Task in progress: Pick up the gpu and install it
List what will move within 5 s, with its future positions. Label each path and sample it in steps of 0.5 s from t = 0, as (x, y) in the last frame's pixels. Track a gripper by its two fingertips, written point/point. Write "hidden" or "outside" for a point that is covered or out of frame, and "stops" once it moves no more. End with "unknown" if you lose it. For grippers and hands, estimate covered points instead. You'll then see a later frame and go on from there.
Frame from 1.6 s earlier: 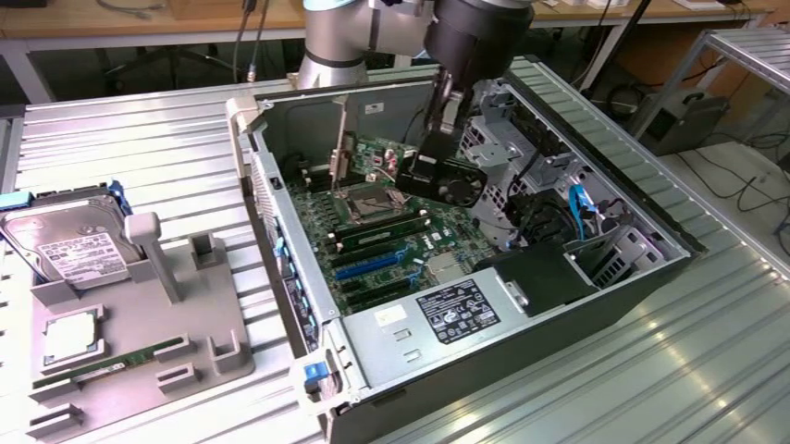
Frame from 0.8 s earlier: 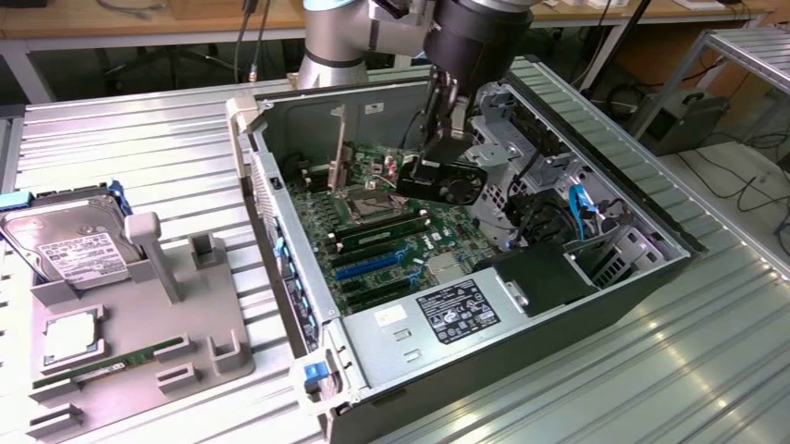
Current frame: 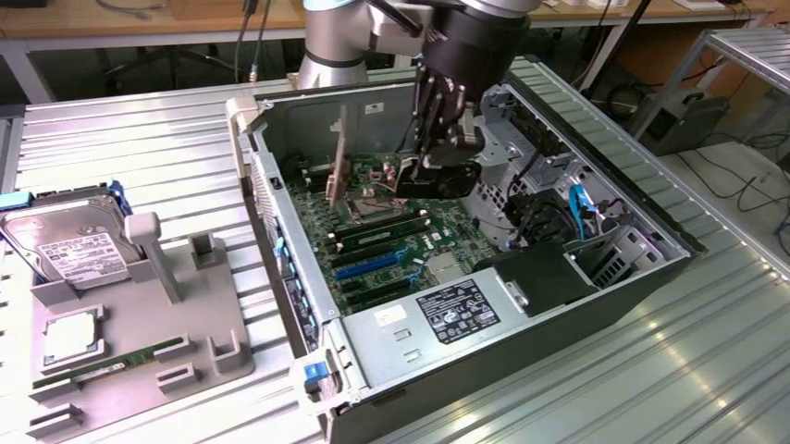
graphics card with black cooler: (404, 178) (401, 182) (398, 187) (395, 192) (393, 198) (390, 205) (386, 211) (382, 217) (378, 222) (375, 227) (373, 233)
gripper: (419, 167)/(423, 178) (418, 170)/(423, 181) (416, 174)/(422, 185) (409, 180)/(415, 191) (405, 186)/(410, 197) (401, 193)/(407, 204) (397, 200)/(403, 211) (393, 205)/(399, 216) (389, 210)/(395, 221) (386, 216)/(392, 227) (385, 222)/(390, 233)

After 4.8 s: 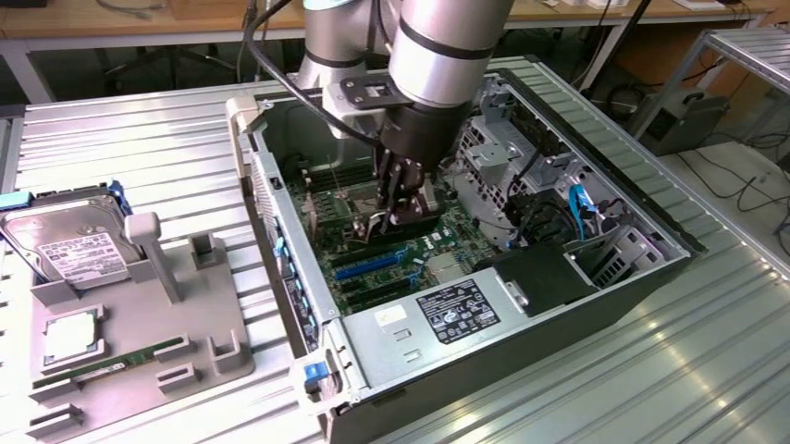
graphics card with black cooler: (374, 231) (372, 236) (370, 242) (368, 248) stops
gripper: (385, 219)/(391, 230) (381, 236)/(386, 247) (378, 238)/(384, 248) (378, 238)/(383, 249) (378, 241)/(383, 251) stops

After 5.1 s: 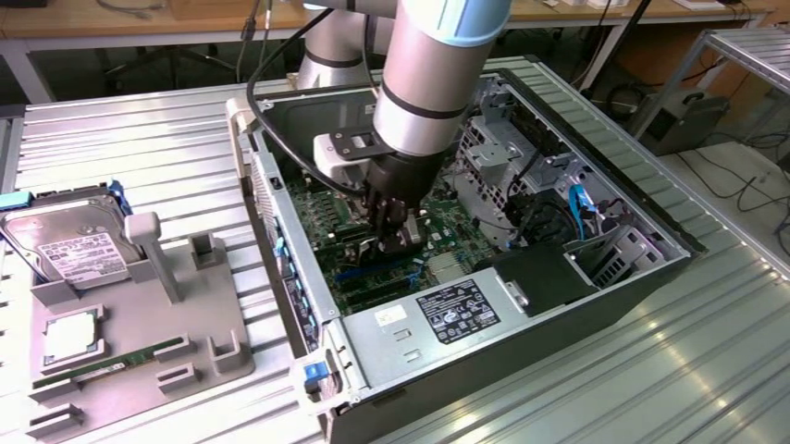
gripper: (374, 245)/(379, 255) (374, 244)/(379, 254) (374, 242)/(379, 253) (373, 241)/(378, 251) (373, 242)/(378, 252) (373, 244)/(378, 254) (372, 242)/(380, 258) (372, 234)/(382, 254) (374, 228)/(383, 247) (374, 227)/(381, 242) (376, 232)/(376, 234)

